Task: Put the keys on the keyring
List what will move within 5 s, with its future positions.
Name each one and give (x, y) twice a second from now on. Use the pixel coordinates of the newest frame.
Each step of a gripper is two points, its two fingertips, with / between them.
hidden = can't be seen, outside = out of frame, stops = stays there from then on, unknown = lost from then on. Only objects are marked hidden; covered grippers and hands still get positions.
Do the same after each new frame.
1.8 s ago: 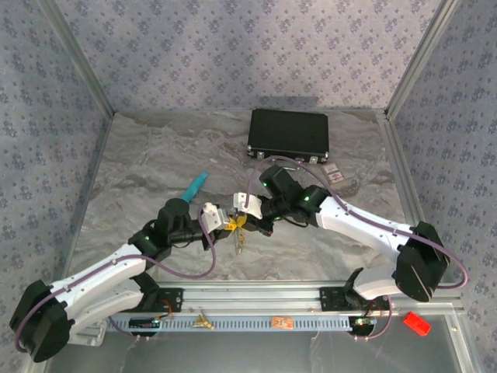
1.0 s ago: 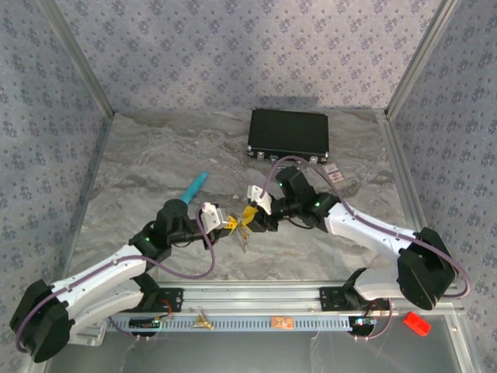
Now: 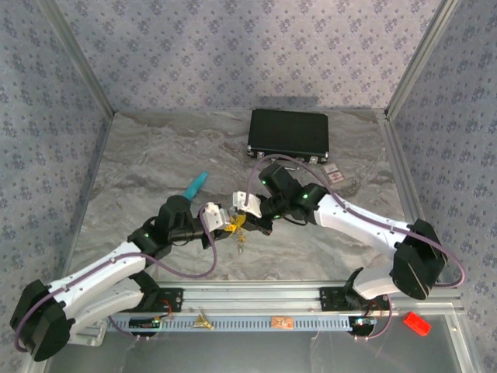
robot's right gripper: (238, 225)/(238, 225) (244, 226)/(244, 220) (242, 226)/(242, 222) (242, 226)/(242, 226) (245, 223)/(246, 217) (244, 219)/(245, 212) (242, 223)/(243, 216) (240, 221)/(241, 216) (239, 220)/(239, 220) stops

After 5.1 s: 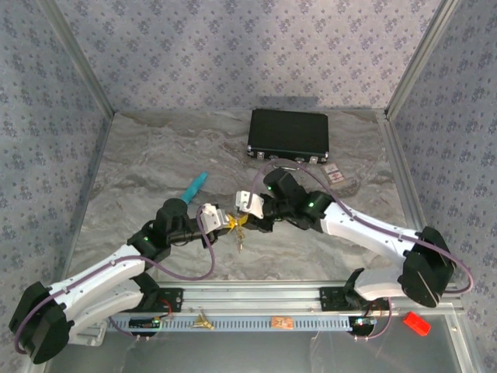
robot's right gripper: (239, 222)/(240, 217) (251, 213)/(253, 207) (250, 220)/(252, 212) (244, 224)/(246, 215) (243, 226)/(244, 219) (241, 222)/(241, 220) (240, 221)/(240, 221) (240, 221)/(240, 217) (239, 221)/(239, 220) (240, 222)/(240, 222) (242, 224)/(242, 219)

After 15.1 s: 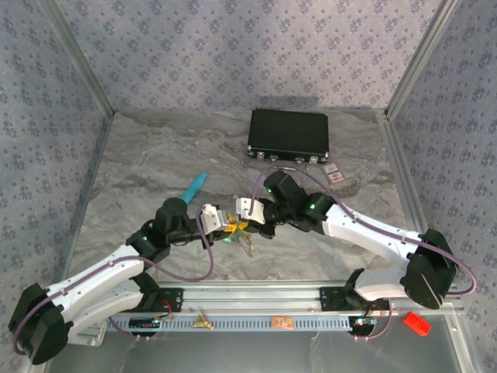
large metal keyring with keys: (243, 237) (239, 237) (237, 236) (236, 235) (238, 234) (241, 231) (239, 226) (213, 222) (211, 224) (221, 228) (230, 231)
robot's left gripper: (235, 221)/(236, 225) (236, 226)/(236, 226) (235, 225)/(235, 225) (235, 225)/(235, 225) (233, 225)/(233, 225) (234, 223)/(234, 223) (223, 203)/(233, 226) (160, 180)/(192, 192) (147, 181)/(180, 184) (153, 175)/(183, 176) (136, 171)/(167, 169)
robot's right gripper: (240, 226)/(240, 226) (240, 227)/(240, 221) (242, 233)/(242, 225) (237, 236)/(237, 227) (241, 230)/(241, 230) (241, 220)/(241, 220) (247, 212)/(247, 212) (210, 206)/(210, 205) (232, 210)/(232, 210) (268, 219)/(270, 212) (325, 180)/(339, 176)

